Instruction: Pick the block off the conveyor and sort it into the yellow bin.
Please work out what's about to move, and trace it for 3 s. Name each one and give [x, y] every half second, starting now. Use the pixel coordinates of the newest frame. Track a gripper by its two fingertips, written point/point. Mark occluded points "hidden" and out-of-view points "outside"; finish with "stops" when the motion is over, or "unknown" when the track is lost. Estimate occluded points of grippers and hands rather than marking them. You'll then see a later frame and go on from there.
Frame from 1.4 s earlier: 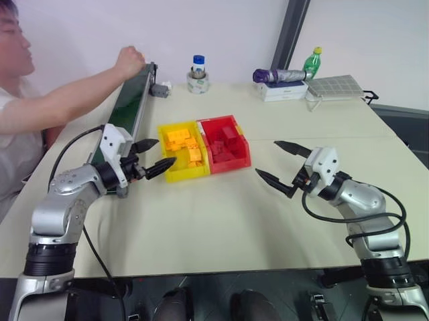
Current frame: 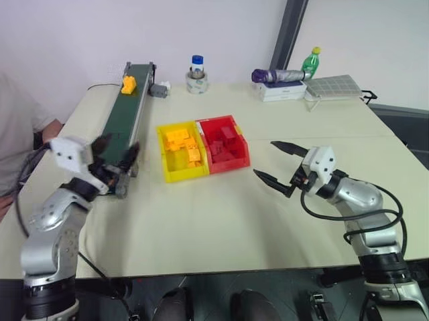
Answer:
yellow toy block: [129, 85] [126, 93] [124, 101] [120, 110] [115, 120] [110, 131] [148, 120]
left gripper: [111, 134]/[139, 142] [79, 131]/[112, 134] [72, 123]/[107, 125] [72, 110]/[107, 110] [92, 117]/[117, 118] [106, 126]/[121, 126] [147, 113]/[160, 116]

